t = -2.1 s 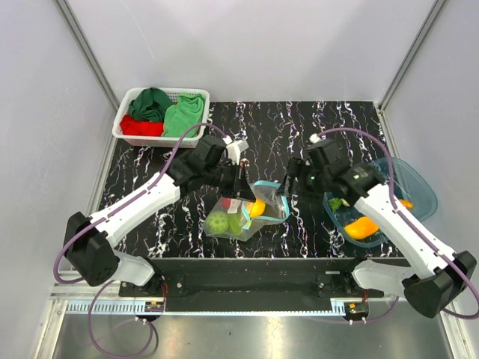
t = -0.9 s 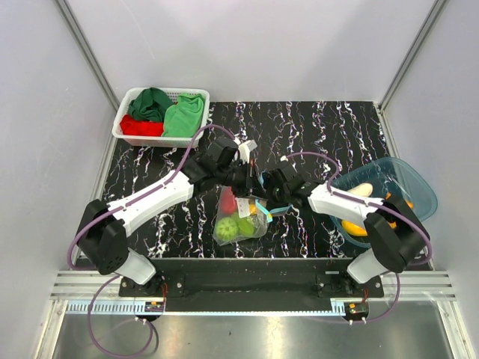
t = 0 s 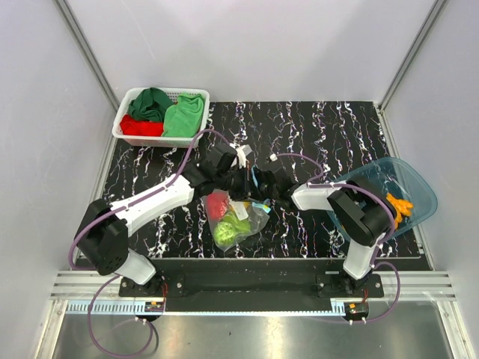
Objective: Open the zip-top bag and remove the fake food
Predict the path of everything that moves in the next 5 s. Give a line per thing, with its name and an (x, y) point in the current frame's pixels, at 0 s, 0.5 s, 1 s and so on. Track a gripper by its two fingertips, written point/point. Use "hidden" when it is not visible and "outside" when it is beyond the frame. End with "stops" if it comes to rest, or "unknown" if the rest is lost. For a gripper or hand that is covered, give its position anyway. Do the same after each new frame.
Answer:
clear zip-top bag with blue zipper: (239, 212) (246, 212) (250, 215) (250, 215) (250, 214) (250, 214) (250, 214) (249, 215) (249, 218) (246, 221) (243, 226)
yellow fake lemon: (244, 204) (255, 206) (287, 210) (344, 196) (358, 201) (343, 208) (344, 211) (342, 207) (342, 207) hidden hidden
green fake starfruit: (238, 221) (244, 226) (246, 228) (245, 227) (245, 227) (245, 227) (244, 227) (244, 228) (247, 230) (247, 234) (245, 239)
red fake bell pepper: (218, 205) (228, 208) (239, 209) (239, 208) (239, 208) (239, 208) (238, 208) (233, 210) (229, 211) (226, 214) (222, 217)
round bumpy green fake fruit: (225, 233) (224, 233) (226, 231) (224, 230) (224, 230) (224, 230) (224, 230) (226, 232) (230, 238) (228, 242) (223, 245)
robot's left gripper: (263, 200)/(263, 200) (252, 197)/(252, 197) (247, 203)/(247, 203) (245, 204)/(245, 204) (245, 203)/(245, 203) (245, 204)/(245, 204) (247, 202)/(247, 202) (264, 199)/(264, 199) (272, 202)/(272, 202) (270, 207)/(270, 207) (263, 210)/(263, 210)
robot's right gripper: (236, 193)/(248, 199) (249, 196)/(262, 202) (284, 197)/(300, 202) (354, 189)/(373, 198) (350, 189)/(376, 198) (289, 188)/(312, 192) (260, 195)/(262, 196) (254, 206)/(256, 207) (248, 216)/(257, 221) (234, 226)/(249, 233) (246, 232)/(246, 232)

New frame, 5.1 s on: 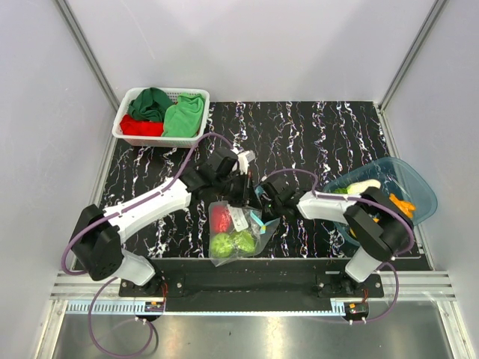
clear zip-top bag with blue zipper: (242, 227) (244, 227) (243, 227) (243, 227) (251, 224) (251, 220) stops
green fake starfruit: (244, 241) (243, 239) (245, 240) (247, 238) (260, 220) (270, 202) (326, 188) (373, 204) (373, 211) (370, 212) hidden
red fake bell pepper: (222, 218) (225, 219) (225, 219) (226, 219) (237, 218) (247, 212) stops
round bumpy green fake fruit: (222, 245) (226, 247) (226, 247) (227, 245) (230, 242) (232, 240) (232, 240) (231, 240) (231, 240) (232, 240) (236, 239)
robot's left gripper: (261, 208)/(261, 208) (261, 208)/(261, 208) (263, 209)/(263, 209) (260, 205)/(260, 205) (251, 206)/(251, 206) (241, 205)/(241, 205) (237, 207)/(237, 207) (237, 206)/(237, 206) (239, 207)/(239, 207) (241, 207)/(241, 207) (246, 203)/(246, 203)
robot's right gripper: (248, 231)/(248, 231) (244, 230)/(256, 233) (237, 235)/(253, 237) (244, 229)/(250, 230) (258, 213)/(265, 215) (268, 199)/(275, 201) (331, 178)/(341, 181) (369, 196)/(380, 201) (340, 184)/(366, 195) (274, 195)/(297, 197) (255, 200)/(260, 201)

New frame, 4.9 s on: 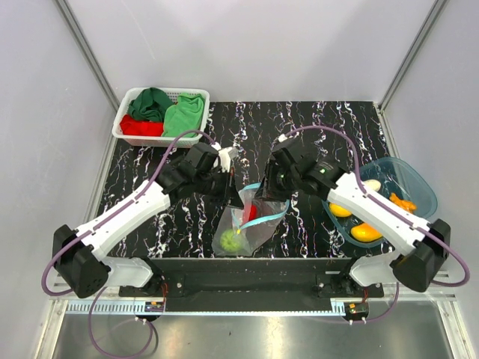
clear zip-top bag with blue zipper: (250, 219) (262, 215) (268, 217) (264, 216) (261, 215) (267, 215) (279, 217) (285, 214) (282, 208) (286, 203) (276, 192)
red fake bell pepper: (248, 213) (252, 210) (261, 216) (256, 215) (252, 215) (264, 214) (269, 207) (275, 199) (269, 195) (266, 191) (258, 182)
round bumpy green fake fruit: (232, 240) (249, 234) (255, 239) (256, 239) (257, 239) (261, 238) (273, 230) (276, 228) (281, 223) (297, 220) (285, 212)
robot's left gripper: (243, 206)/(243, 206) (264, 197)/(264, 197) (265, 205)/(265, 205) (257, 203)/(257, 203) (254, 206)/(254, 206) (247, 209)/(247, 209) (262, 210)/(262, 210) (271, 213)/(271, 213) (252, 204)/(252, 204) (258, 206)/(258, 206) (249, 194)/(249, 194)
robot's right gripper: (257, 196)/(263, 198) (254, 207)/(258, 209) (263, 213)/(274, 217) (252, 212)/(270, 217) (245, 212)/(260, 215) (253, 210)/(270, 213) (260, 204)/(277, 213) (266, 196)/(281, 210) (262, 197)/(277, 209) (258, 181)/(273, 190) (250, 175)/(261, 181)

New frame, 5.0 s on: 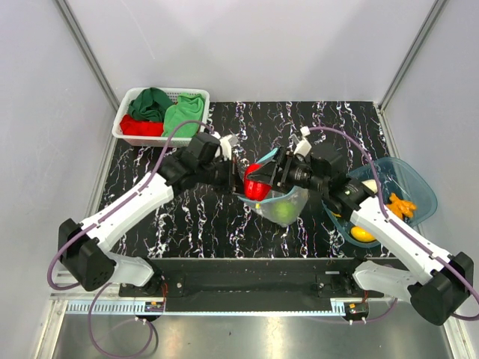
clear zip-top bag with blue zipper: (275, 191) (260, 193) (258, 187) (260, 188) (260, 188) (261, 189) (263, 190) (265, 191) (265, 199) (271, 205) (274, 212)
red fake bell pepper: (257, 182) (245, 164) (324, 165) (358, 214) (351, 219) stops
round bumpy green fake fruit: (284, 212) (257, 215) (255, 215) (254, 218) (254, 218) (253, 217) (252, 217) (252, 218) (247, 223) (255, 225) (261, 227)
robot's left gripper: (248, 193)/(248, 193) (243, 197)/(243, 197) (241, 195)/(241, 195) (244, 193)/(244, 193) (244, 193)/(244, 193) (244, 192)/(244, 192) (249, 187)/(249, 187) (258, 187)/(258, 187) (265, 188)/(265, 188) (275, 182)/(275, 182) (275, 193)/(275, 193)
robot's right gripper: (249, 177)/(259, 182) (239, 158)/(246, 163) (319, 155)/(337, 166) (355, 207)/(372, 220) (345, 199)/(369, 216) (284, 164)/(307, 172) (263, 175)/(263, 175) (260, 182)/(261, 183) (260, 191)/(260, 192) (271, 201)/(276, 203) (269, 214)/(285, 218)

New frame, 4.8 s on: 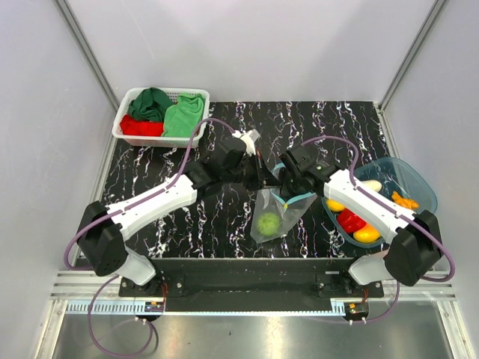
clear zip-top bag with blue zipper: (280, 206) (270, 217) (263, 219) (260, 220) (259, 222) (259, 224) (259, 220) (265, 214) (266, 215) (262, 215) (260, 210)
round bumpy green fake fruit: (269, 223) (255, 230) (248, 229) (245, 229) (248, 236) (249, 244) (250, 240) (253, 229) (256, 229) (255, 223) (257, 217)
robot's left gripper: (280, 184)/(280, 184) (274, 194)/(274, 194) (262, 198)/(271, 197) (222, 203)/(228, 202) (236, 223)/(237, 223) (243, 227)/(244, 226) (226, 224)/(230, 223) (241, 242)/(243, 241) (242, 236)/(244, 235) (228, 237)/(244, 235) (230, 240)/(234, 240)
robot's right gripper: (274, 203)/(287, 207) (258, 216)/(276, 221) (255, 222)/(270, 226) (253, 221)/(269, 226) (248, 222)/(265, 227) (244, 235)/(260, 240) (244, 225)/(262, 232) (245, 213)/(263, 224) (246, 224)/(265, 234) (247, 220)/(263, 229) (243, 212)/(259, 221)

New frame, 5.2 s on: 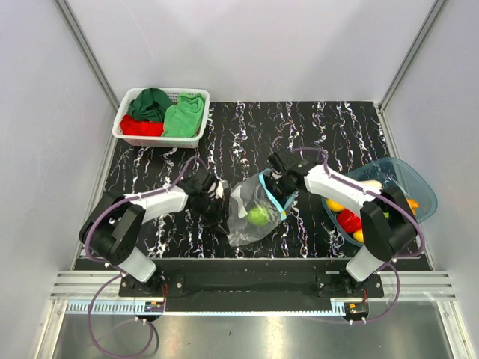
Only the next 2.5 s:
clear zip-top bag with blue zipper: (259, 208) (254, 203) (248, 197) (254, 198) (260, 203) (259, 203)
round bumpy green fake fruit: (258, 216) (279, 189) (329, 166) (379, 177) hidden hidden
robot's left gripper: (229, 232)/(229, 232) (225, 226)/(225, 226) (215, 223)/(215, 223) (196, 206)/(213, 206) (199, 204)/(222, 207) (220, 194)/(240, 197)
robot's right gripper: (249, 211)/(266, 219) (263, 193)/(283, 196) (323, 155)/(345, 162) (380, 179)/(400, 185) (380, 175)/(405, 182) (310, 176)/(333, 186)

